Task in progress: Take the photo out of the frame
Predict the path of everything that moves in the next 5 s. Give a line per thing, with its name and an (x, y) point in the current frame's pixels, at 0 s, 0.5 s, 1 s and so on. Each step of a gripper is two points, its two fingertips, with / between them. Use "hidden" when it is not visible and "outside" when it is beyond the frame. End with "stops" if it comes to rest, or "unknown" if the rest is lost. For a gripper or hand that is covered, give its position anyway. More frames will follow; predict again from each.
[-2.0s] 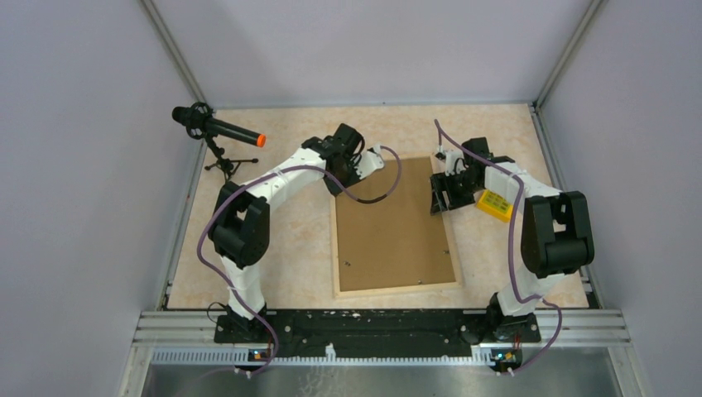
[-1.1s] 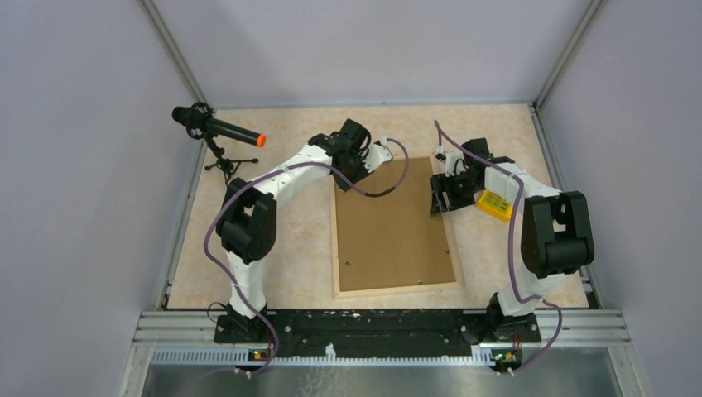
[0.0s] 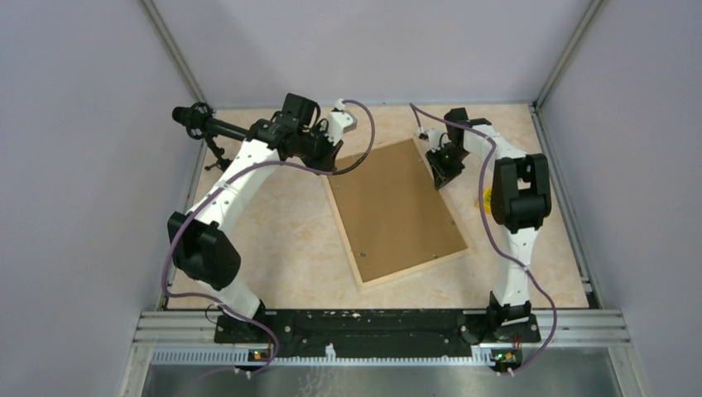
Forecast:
wooden picture frame: (394, 212) (394, 203) (390, 206) (389, 206) (389, 206) (388, 205) (383, 200) stops
robot's left gripper: (331, 167)/(334, 170) (325, 178)/(328, 181) (324, 191)/(326, 194) (330, 185)/(332, 188) (334, 182)/(335, 185) (334, 181)/(336, 184) (332, 181)/(334, 184) (332, 182)/(333, 186) (325, 181)/(327, 185) (310, 187)/(312, 190) (311, 190)/(312, 193)
robot's right gripper: (437, 187)/(440, 186) (418, 170)/(419, 166) (399, 162)/(398, 155) (439, 154)/(462, 140) (446, 206)/(469, 206) (451, 224)/(460, 225) (452, 201)/(453, 201) (442, 176)/(468, 171) (458, 157)/(490, 146) (446, 214)/(469, 210) (448, 221)/(462, 219)

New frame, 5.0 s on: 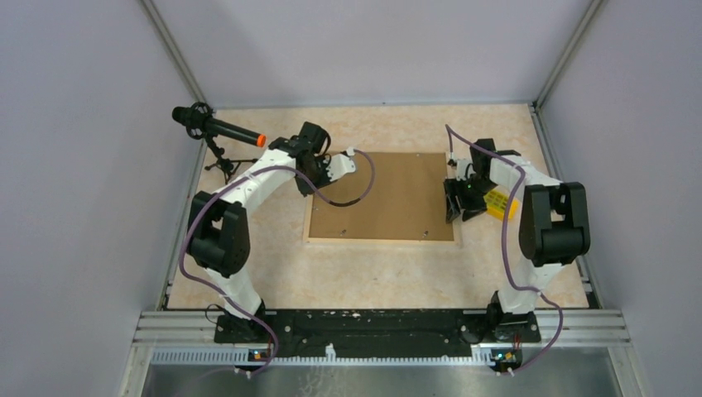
robot's left gripper: (311, 189)/(312, 193) (314, 193)/(315, 196) (313, 197)/(314, 201) (314, 201)/(315, 205) (314, 204)/(314, 207) (314, 208)/(315, 211) (317, 207)/(317, 211) (321, 206)/(322, 209) (330, 199)/(332, 202) (337, 185)/(338, 189) (333, 184)/(335, 187)

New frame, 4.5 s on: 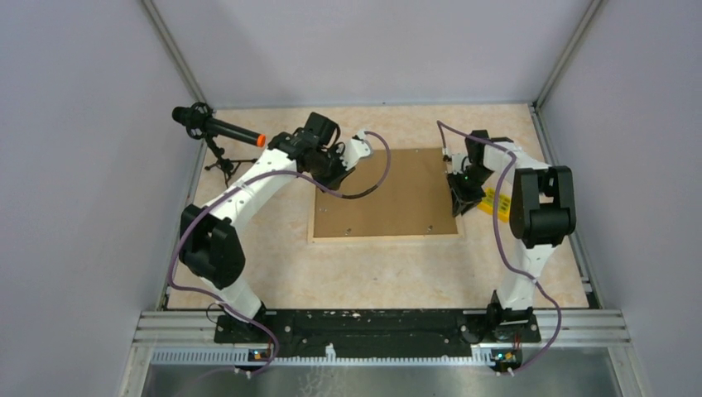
wooden picture frame: (384, 194) (389, 202) (393, 207) (396, 191) (396, 191) (394, 190) (390, 186) stops
robot's left gripper: (335, 185)/(337, 188) (333, 184)/(334, 187) (332, 188)/(333, 191) (333, 189)/(334, 192) (335, 187)/(337, 190) (335, 191)/(336, 194) (332, 197)/(333, 200) stops
robot's right gripper: (456, 214)/(460, 214) (457, 210)/(460, 208) (443, 152)/(444, 148) (432, 140)/(446, 127) (448, 198)/(465, 196) (441, 199)/(452, 198) (439, 188)/(444, 187) stops

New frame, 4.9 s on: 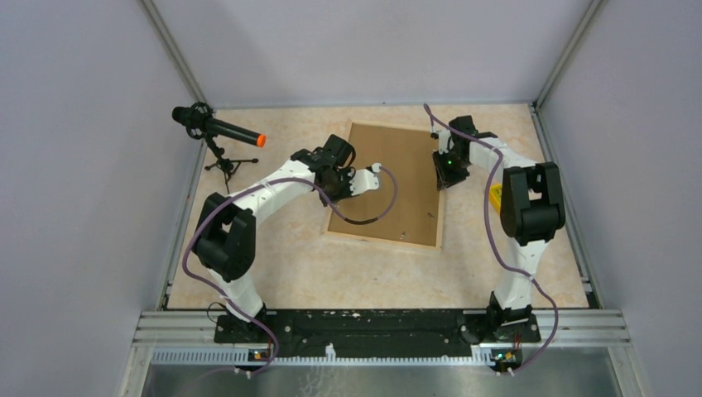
wooden picture frame: (388, 184) (388, 184) (388, 184) (388, 184) (388, 184) (403, 202) (406, 213) (396, 211) stops
robot's left gripper: (335, 199)/(336, 202) (336, 202)/(336, 205) (338, 204)/(339, 208) (345, 203)/(346, 206) (346, 197)/(347, 200) (338, 176)/(340, 179) (335, 182)/(337, 185) (330, 213)/(331, 216) stops
robot's right gripper: (439, 188)/(444, 187) (439, 188)/(444, 187) (439, 188)/(444, 187) (439, 188)/(444, 187) (436, 196)/(443, 194) (448, 196)/(450, 195) (450, 183)/(451, 182) (430, 174)/(431, 172) stops

